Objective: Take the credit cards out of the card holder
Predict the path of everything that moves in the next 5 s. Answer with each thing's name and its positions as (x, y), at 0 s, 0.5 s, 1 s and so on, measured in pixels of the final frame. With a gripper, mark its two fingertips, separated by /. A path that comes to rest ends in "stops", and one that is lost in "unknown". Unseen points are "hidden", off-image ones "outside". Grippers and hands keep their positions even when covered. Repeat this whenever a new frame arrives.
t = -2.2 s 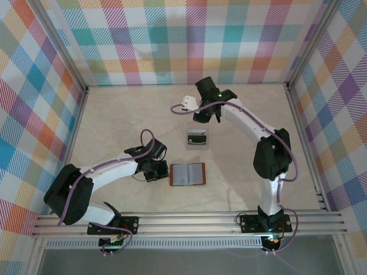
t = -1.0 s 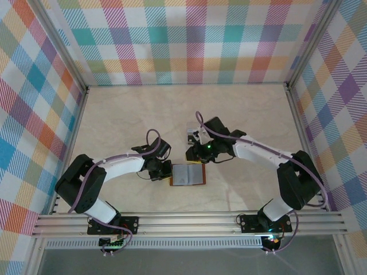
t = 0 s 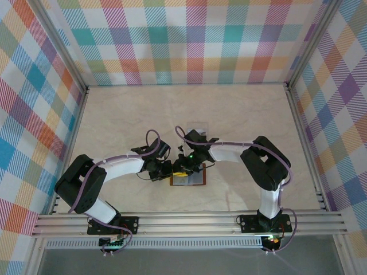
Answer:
robot's right gripper: (173, 174)/(176, 175) (175, 174)/(180, 175) (186, 176)/(194, 176) (194, 175)/(203, 174) (199, 174)/(206, 173) (192, 170)/(197, 171) (185, 172)/(189, 172) (185, 173)/(188, 173) stops

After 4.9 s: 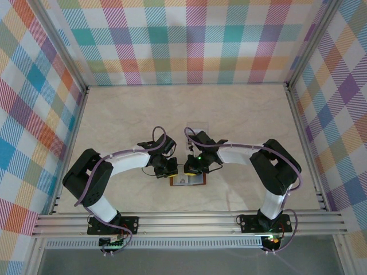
white card with grey emblem: (181, 175) (181, 175) (184, 175) (184, 175) (184, 175) (188, 173) (192, 171) (195, 170) hidden hidden hidden
robot's right gripper: (185, 173)/(186, 174) (183, 172)/(188, 173) (185, 171)/(190, 172) (188, 173)/(191, 173) (187, 174)/(189, 174) (189, 173)/(189, 173) (196, 169)/(196, 169) (198, 159)/(198, 159) (200, 139)/(200, 139) (201, 128)/(201, 127) (199, 130)/(199, 130)

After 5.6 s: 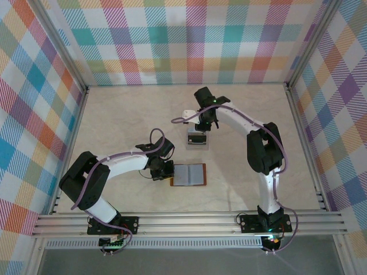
robot's right gripper: (198, 128)/(198, 124) (196, 120)/(199, 115) (197, 144)/(201, 143) (184, 167)/(187, 168) (175, 174)/(177, 174) (176, 174)/(181, 175) (187, 174)/(196, 174) (186, 172)/(189, 172) (176, 173)/(177, 173) (175, 173)/(181, 173) (187, 174)/(196, 173)

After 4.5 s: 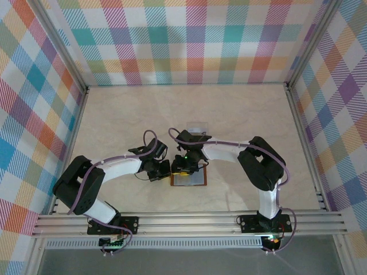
robot's right gripper: (175, 173)/(181, 173) (188, 174)/(196, 173) (197, 173)/(205, 172) (195, 166)/(201, 166) (185, 171)/(187, 172) (184, 173)/(187, 174) (186, 172)/(189, 173) (186, 170)/(190, 171) (187, 170)/(191, 171) (186, 172)/(189, 173) (186, 173)/(188, 173)

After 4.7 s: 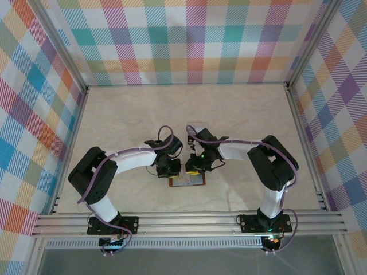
pale card with red pattern: (183, 175) (184, 175) (185, 174) (194, 172) hidden hidden hidden hidden hidden (197, 122) (197, 123)
robot's left gripper: (175, 176)/(176, 175) (175, 176)/(175, 175) (175, 176)/(175, 175) (174, 175)/(175, 175) (174, 171)/(175, 171) (165, 173)/(166, 173) (163, 173)/(164, 173) (162, 174)/(163, 174) stops
robot's right gripper: (186, 172)/(189, 173) (186, 173)/(188, 173) (190, 171)/(190, 172) (196, 169)/(196, 169) (199, 163)/(200, 163) (204, 151)/(204, 151) (205, 142)/(205, 141) (201, 125)/(201, 124) (199, 120)/(199, 120) (198, 127)/(198, 123) (197, 122)/(197, 118)

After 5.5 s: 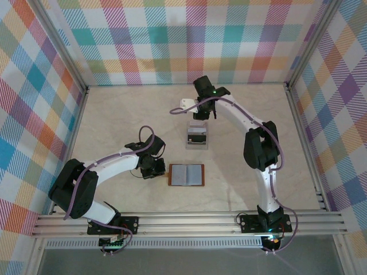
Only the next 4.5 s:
robot's left gripper: (160, 174)/(161, 174) (163, 173)/(164, 172) (167, 172)/(168, 172) (169, 172)/(169, 172) (169, 172)/(169, 172) (169, 172)/(169, 172) (169, 172)/(169, 172) (169, 172)/(169, 172) (169, 173)/(169, 173) (171, 169)/(172, 169)
robot's right gripper: (197, 116)/(197, 110) (194, 120)/(199, 116) (192, 149)/(194, 150) (182, 166)/(183, 167) (175, 172)/(176, 172) (176, 173)/(176, 173) (178, 171)/(183, 172) (189, 172)/(199, 171) (197, 170)/(207, 169) (192, 168)/(198, 168)

